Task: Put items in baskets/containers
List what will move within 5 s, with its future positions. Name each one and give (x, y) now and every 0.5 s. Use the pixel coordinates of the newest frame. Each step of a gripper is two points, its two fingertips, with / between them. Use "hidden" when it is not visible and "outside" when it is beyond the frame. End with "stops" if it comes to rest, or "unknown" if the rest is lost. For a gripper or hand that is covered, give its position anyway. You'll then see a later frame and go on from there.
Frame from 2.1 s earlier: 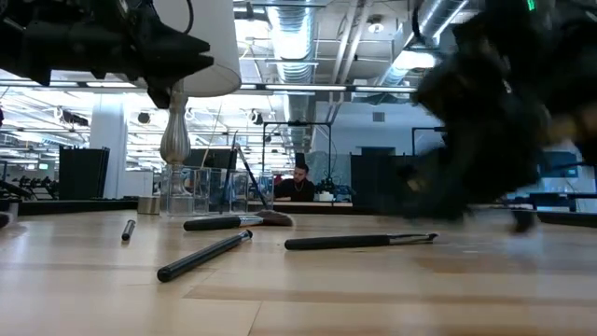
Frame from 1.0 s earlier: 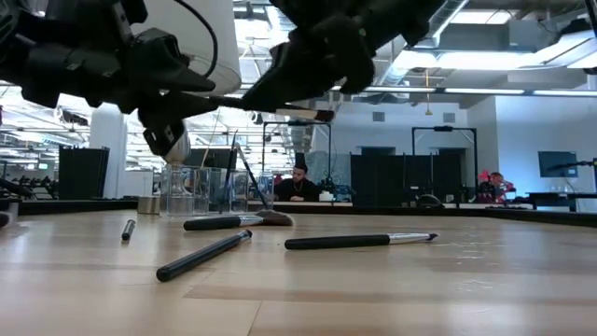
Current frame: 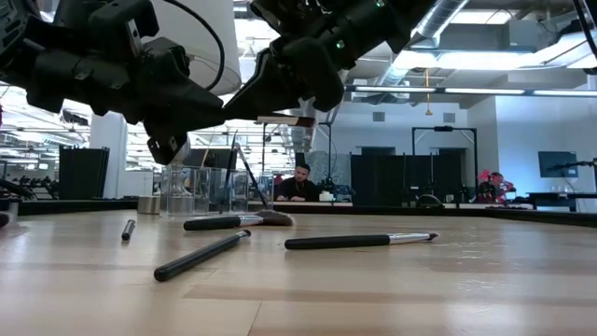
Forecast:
flat makeup brush with brown bristles: (257, 117) (257, 114) (257, 102) (247, 35) hidden hidden hidden hidden (260, 65) (198, 110) (190, 147)
robot's left gripper: (225, 119)/(223, 107) (225, 117)/(224, 111) (230, 113)/(229, 109) (225, 43)/(223, 39) (214, 5)/(212, 1) outside outside (218, 19)/(213, 9) (216, 36)/(213, 28) outside outside
robot's right gripper: (224, 114)/(223, 113) (222, 112)/(222, 110) (240, 30)/(242, 25) outside outside outside outside outside (266, 44)/(269, 46) (182, 95)/(186, 97) (179, 141)/(184, 142)

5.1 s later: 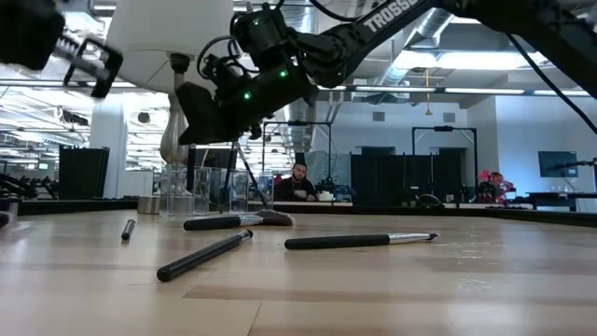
flat makeup brush with brown bristles: (192, 153) (197, 177) stops
round-headed makeup brush: (2, 220) (2, 220) (2, 220) hidden (57, 223) (70, 223) (82, 207) (91, 203) (98, 200) (105, 196) (131, 186)
thin small-tipped makeup brush: (129, 230) (129, 230) (129, 230) (129, 230) (135, 229) (152, 229) (161, 228) stops
robot's left gripper: (12, 9)/(12, 9) (11, 118)/outside outside (0, 239)/outside (107, 232)/(84, 232) (113, 246)/(98, 247) (128, 215)/(124, 214) (144, 210)/(139, 209) (160, 202)/(157, 201) (166, 191)/(163, 190) (166, 191)/(163, 190)
robot's right gripper: (181, 142)/(187, 143) (177, 134)/(191, 136) (178, 19)/(193, 35) outside outside outside/(215, 11) (179, 143)/(192, 144) (149, 184)/(164, 185) (161, 194)/(171, 194) (172, 201)/(182, 200) (168, 197)/(173, 197)

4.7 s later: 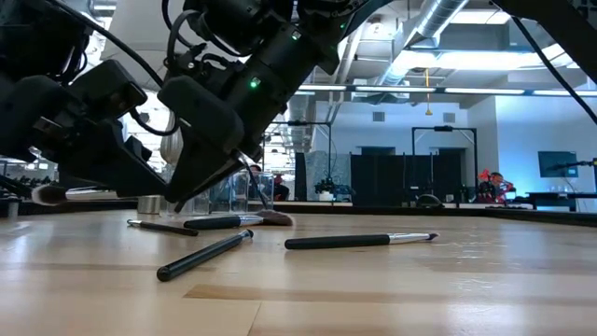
round-headed makeup brush: (107, 194) (147, 181) (187, 168) (235, 123) (267, 61) (218, 27) (189, 34) (191, 45) (198, 61) (216, 101) (221, 133)
thin small-tipped makeup brush: (162, 228) (167, 227) (172, 227) (175, 227) (179, 227) stops
large fluffy makeup brush: (240, 221) (248, 221) (256, 220) stops
robot's left gripper: (166, 191)/(163, 190) (166, 192)/(161, 191) (183, 160)/(177, 156) (192, 48)/(188, 35) (200, 64)/(199, 53) (201, 30)/(199, 19) (201, 24)/(198, 14) (200, 22)/(199, 18) (210, 49)/(212, 47) (228, 102)/(230, 101) (230, 134)/(232, 134)
robot's right gripper: (172, 200)/(181, 199) (168, 197)/(170, 197) (204, 212)/(206, 212) (289, 67)/(290, 67) (273, 52)/(275, 54) (229, 55)/(230, 58) (205, 57)/(206, 61) (206, 67)/(208, 77) (275, 118)/(283, 130) (294, 81)/(300, 96) (294, 86)/(299, 98)

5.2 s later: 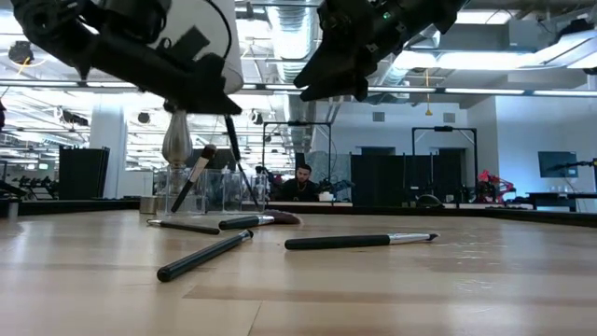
round-headed makeup brush: (228, 117) (219, 140) (217, 174) (219, 176) (219, 176) (219, 176) (219, 176) (219, 176) (219, 176) (219, 176) hidden
thin small-tipped makeup brush: (183, 227) (183, 227) (183, 227) (183, 227) (183, 227) (183, 227) (183, 226) (183, 226) (182, 226) (178, 214) (177, 211)
large fluffy makeup brush: (259, 220) (259, 220) (259, 220) (259, 220) (259, 220) (259, 220) (266, 219) (273, 217) stops
robot's left gripper: (237, 111)/(239, 110) (230, 133)/(232, 134) (232, 147)/(237, 148) (230, 75)/(234, 70) (188, 150)/(177, 148) (185, 230)/(170, 233) (182, 233)/(181, 233) (206, 246)/(198, 248) (192, 250)/(191, 250) (200, 221)/(199, 221) (199, 213)/(199, 213)
robot's right gripper: (295, 86)/(299, 98) (295, 85)/(299, 97) (295, 84)/(299, 96) (294, 70)/(297, 84) (290, 30)/(290, 52) (287, 25)/(288, 46) (288, 25)/(288, 44) (290, 18)/(289, 38) (280, 21)/(279, 36) (216, 158)/(224, 164) (198, 223)/(208, 222)

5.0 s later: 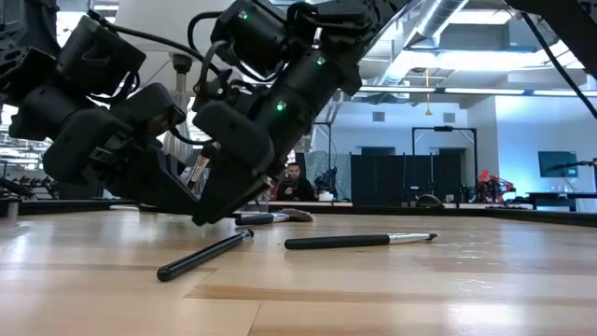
thin small-tipped makeup brush: (177, 211) (177, 211) (231, 155) (285, 98) (268, 52) (217, 21) (217, 20) (232, 46) (238, 93) (229, 145) (233, 169)
robot's left gripper: (199, 213)/(199, 213) (200, 213)/(199, 213) (219, 150)/(216, 145) (204, 10)/(199, 1) (224, 63)/(218, 51) (223, 22)/(212, 4) (219, 9)/(217, 5) (227, 27)/(227, 25) (242, 86)/(243, 86) (227, 127)/(228, 127) (231, 153)/(232, 153)
robot's right gripper: (198, 223)/(208, 222) (207, 225)/(210, 225) (223, 228)/(223, 228) (312, 78)/(313, 78) (259, 58)/(259, 58) (247, 53)/(247, 53) (244, 48)/(245, 50) (271, 71)/(280, 75) (323, 43)/(336, 44) (315, 71)/(325, 70) (307, 71)/(318, 72)

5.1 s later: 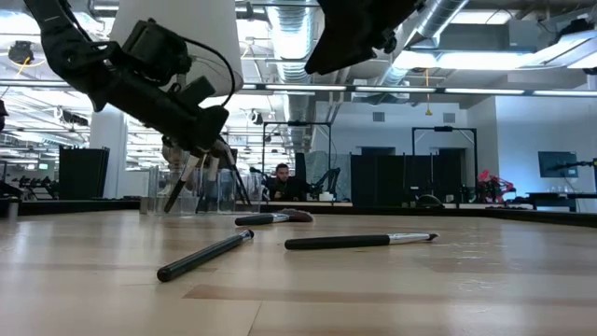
slim makeup brush with long silver ferrule: hidden hidden hidden hidden hidden hidden (546, 227) (420, 217) (296, 213) (256, 198) (250, 193)
makeup brush with tapered tip: (361, 241) (361, 241) (361, 241) (361, 241) (361, 241) (361, 241) (361, 241) (357, 239) (304, 238) (281, 238) (284, 238)
robot's left gripper: (231, 154)/(233, 154) (236, 91)/(240, 87) (240, 74)/(240, 67) (240, 74)/(240, 67) (240, 77)/(241, 70) (240, 76)/(241, 68) (241, 73)/(242, 65) (235, 60)/(230, 47) (233, 132)/(225, 117) (221, 181)/(214, 165) (222, 182)/(216, 169)
robot's right gripper: (306, 72)/(317, 73) (309, 6)/(315, 17) (487, 6)/(464, 34) outside outside outside outside (339, 177)/(339, 177) (286, 214)/(286, 214) (252, 198)/(252, 198) (247, 193)/(247, 193)

